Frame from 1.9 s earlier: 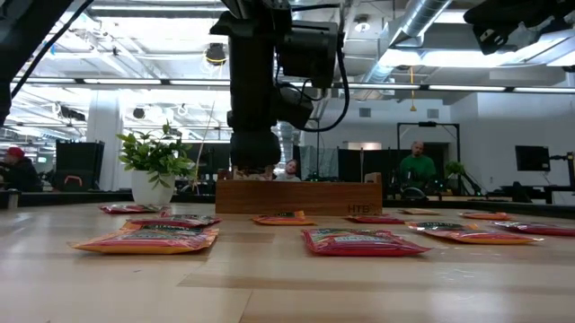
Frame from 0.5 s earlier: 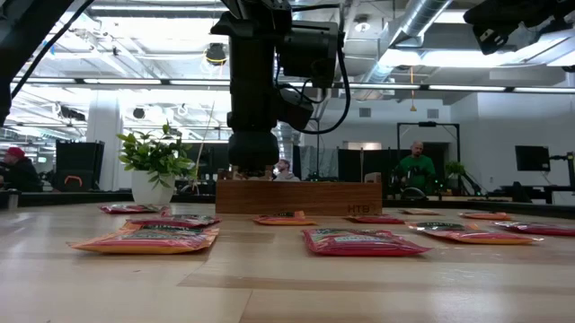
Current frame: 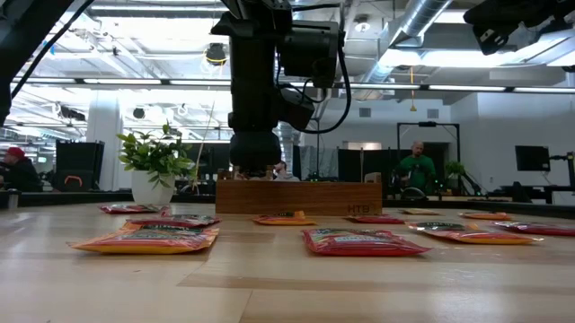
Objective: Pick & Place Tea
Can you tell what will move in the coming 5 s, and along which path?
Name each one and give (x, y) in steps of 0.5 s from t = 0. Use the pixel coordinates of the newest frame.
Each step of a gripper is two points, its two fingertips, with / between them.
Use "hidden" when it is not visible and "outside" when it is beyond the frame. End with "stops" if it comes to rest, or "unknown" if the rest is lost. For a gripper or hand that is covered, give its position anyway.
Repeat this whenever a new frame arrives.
robot's left gripper: (252, 167)/(252, 168) (252, 166)/(252, 170) (245, 138)/(244, 149) (231, 37)/(235, 40) (149, 67)/(159, 67) (127, 107)/(136, 107) (123, 123)/(131, 122) (122, 127)/(129, 126) (126, 125)/(133, 124) stops
robot's right gripper: (464, 20)/(464, 20) (464, 20)/(464, 20) (464, 20)/(464, 20) (445, 77)/(445, 77) (426, 128)/(427, 130) (397, 160)/(401, 161) (416, 192)/(420, 192) (424, 214)/(428, 213) (424, 208)/(428, 207) (407, 195)/(411, 195) (410, 200)/(414, 200)

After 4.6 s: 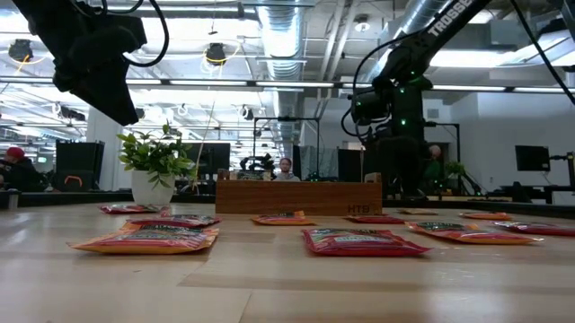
beige tea packet: (419, 212) (419, 211) (419, 210) (419, 210) (420, 210) (411, 193) (376, 120) (321, 71) (290, 57) (295, 59) (294, 60)
robot's left gripper: (129, 125)/(135, 123) (130, 124)/(137, 122) (133, 123)/(139, 121) (133, 124)/(138, 121) (133, 124)/(138, 121) (150, 115)/(157, 108) (199, 72)/(208, 55) (247, 31)/(254, 9) (282, 34)/(292, 14) (287, 39)/(297, 19) (290, 46)/(301, 27)
robot's right gripper: (408, 198)/(412, 197) (408, 200)/(412, 200) (413, 207)/(418, 207) (416, 214)/(420, 213) (420, 213)/(421, 213) (413, 182)/(413, 182) (378, 106)/(378, 106) (325, 60)/(325, 60) (301, 50)/(301, 50) stops

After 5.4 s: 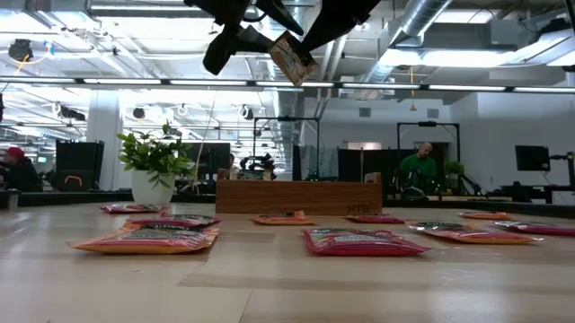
beige tea packet: (293, 59) (296, 59) (276, 86) (257, 112) (254, 132) (254, 150) (255, 169) (255, 177) (255, 177) (254, 177) (251, 182)
robot's left gripper: (292, 51)/(303, 33) (296, 45)/(297, 44) (289, 57)/(289, 57) (261, 88)/(261, 88) (249, 121)/(249, 121) (256, 142)/(256, 142) (257, 147)/(257, 147) (259, 155)/(259, 155) (258, 155)/(258, 155) (254, 154)/(259, 154) (253, 146)/(260, 145)
robot's right gripper: (301, 52)/(301, 52) (301, 52)/(301, 52) (304, 55)/(304, 55) (344, 61)/(344, 62) (368, 50)/(368, 50) stops

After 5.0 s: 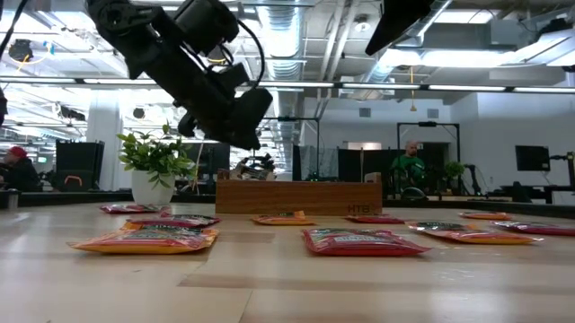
beige tea packet: (252, 189) (252, 189) (252, 189) (252, 189) (252, 189) (252, 189) (248, 189) (241, 189) stops
beige tea packet: (251, 182) (251, 182) (251, 182) (250, 182) (249, 183) (249, 183) (238, 185) (232, 183) stops
wooden tea box: (298, 196) (298, 196) (298, 196) (299, 196) (299, 196) (299, 196) (293, 196) (285, 196) stops
robot's left gripper: (253, 146)/(260, 145) (270, 130)/(275, 129) (263, 145)/(268, 143) (254, 165)/(260, 164) (250, 169)/(256, 167) (248, 170)/(254, 168) (243, 173)/(248, 172) (244, 145)/(250, 144) (247, 167)/(252, 166) (257, 164)/(263, 163) (239, 136)/(245, 133)

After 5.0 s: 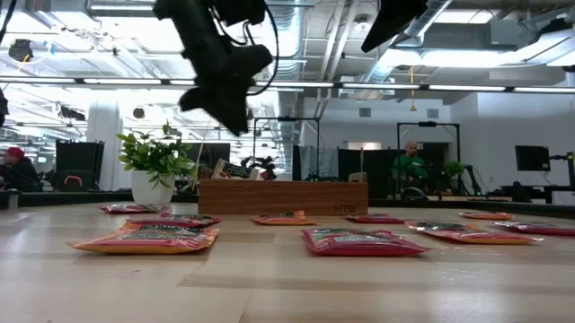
robot's left gripper: (239, 136)/(245, 133) (214, 161)/(221, 159) (205, 193)/(212, 195) (208, 189)/(215, 192) (201, 153)/(207, 152) (167, 88)/(175, 85) (139, 113)/(146, 110) (140, 112)/(143, 109) (136, 113)/(139, 110) stops
robot's right gripper: (364, 51)/(364, 52) (365, 52)/(365, 53) (366, 50)/(366, 50) (366, 50)/(366, 50) (420, 67)/(419, 67) outside outside outside outside outside outside

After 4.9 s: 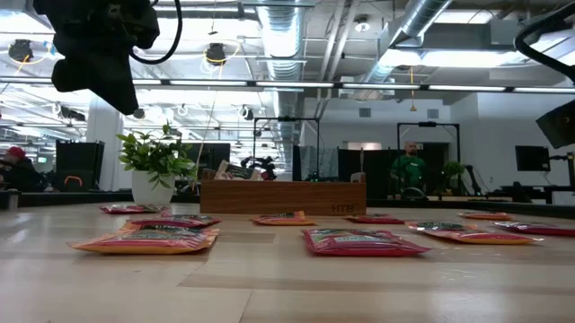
beige tea packet: hidden hidden hidden hidden (326, 51) (311, 48) (293, 45) (278, 39) (273, 36) stops
robot's left gripper: (132, 113)/(135, 110) (145, 104)/(147, 100) (182, 69)/(184, 62) (226, 8)/outside outside (232, 0)/outside (234, 21)/outside (235, 18)/outside (266, 25)/outside (280, 21)/outside (280, 23)/outside
robot's right gripper: outside outside outside (466, 63)/(466, 63) (351, 38)/(351, 38) (311, 34)/(311, 34) (301, 28)/(301, 28) (299, 26)/(299, 26) stops

